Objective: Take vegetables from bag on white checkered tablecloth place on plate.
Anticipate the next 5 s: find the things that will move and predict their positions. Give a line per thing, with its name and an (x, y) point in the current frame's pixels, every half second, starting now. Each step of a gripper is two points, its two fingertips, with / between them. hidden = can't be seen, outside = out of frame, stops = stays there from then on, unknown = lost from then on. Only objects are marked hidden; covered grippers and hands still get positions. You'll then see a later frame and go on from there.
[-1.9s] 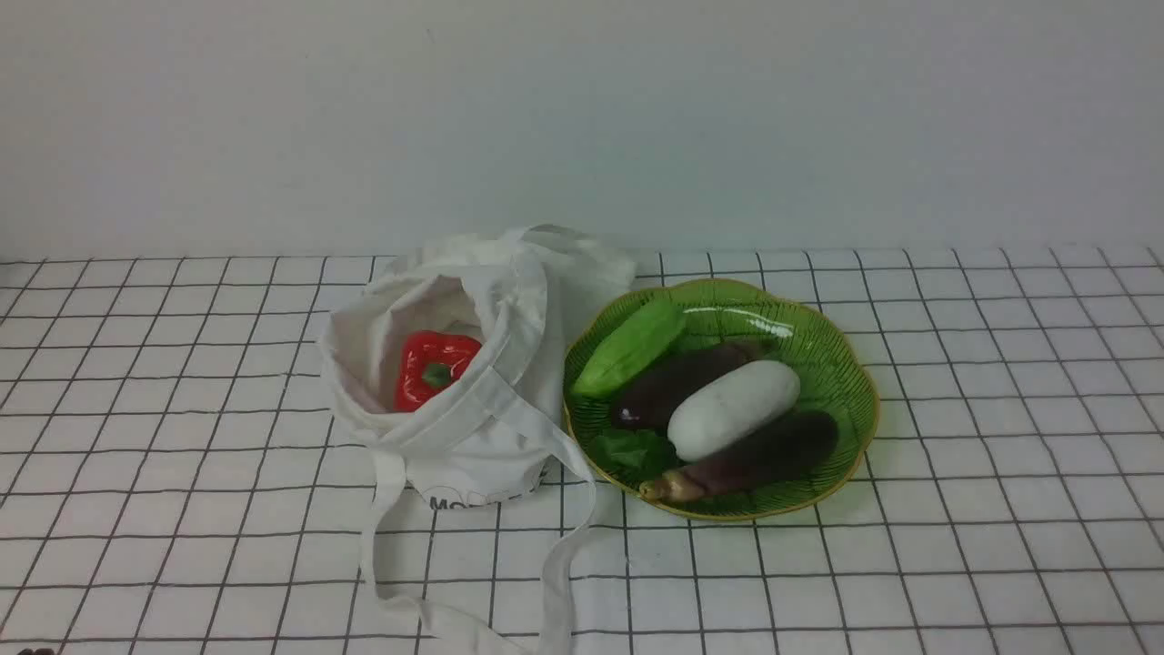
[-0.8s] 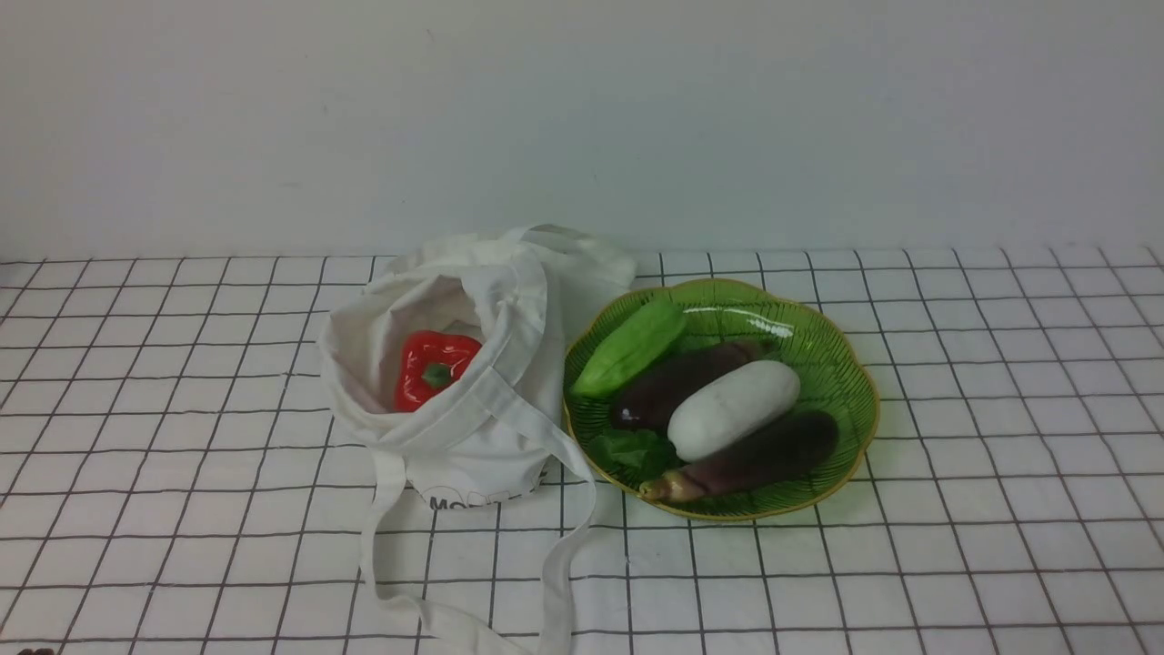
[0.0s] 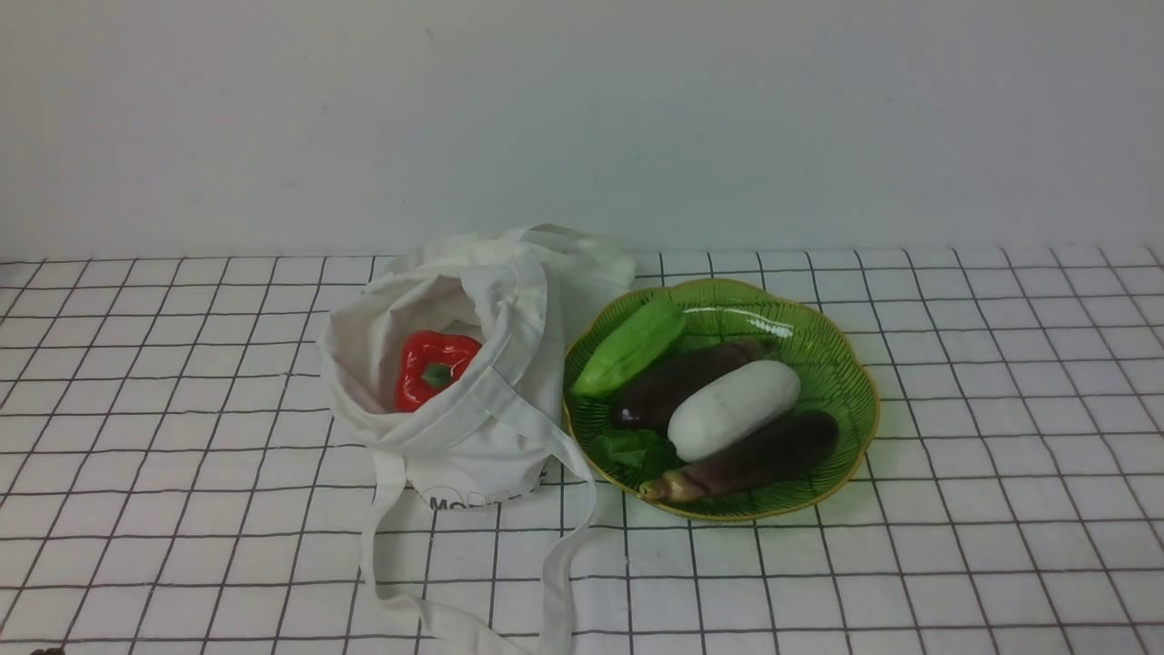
red bell pepper: (438, 373) (438, 373) (438, 373) (438, 373) (438, 373) (441, 371) (443, 368) (422, 353) (406, 278) (634, 353) (698, 404)
robot's left gripper: outside (121, 607)/(121, 607) (235, 458)/(235, 458) (350, 361)/(351, 361) (395, 319)/(458, 326) (408, 335)/(494, 342) (425, 329)/(497, 334) (401, 330)/(475, 340) (348, 205)/(439, 212) (650, 297)/(733, 307) (671, 325)/(757, 339)

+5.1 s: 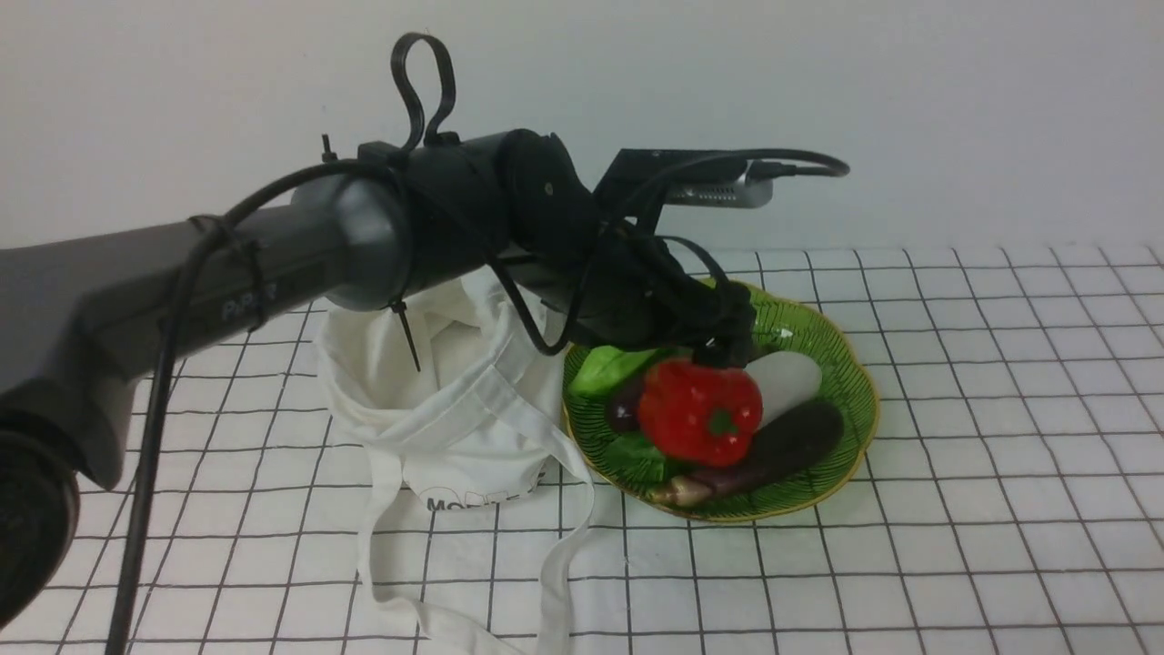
red bell pepper: (700, 411) (664, 429) stops
robot's left gripper: (670, 323)/(759, 337) (674, 251)/(751, 262) (421, 218)/(421, 218) (193, 490)/(193, 490) (182, 610)/(182, 610) (102, 619)/(102, 619) (52, 648)/(52, 648) outside outside stops

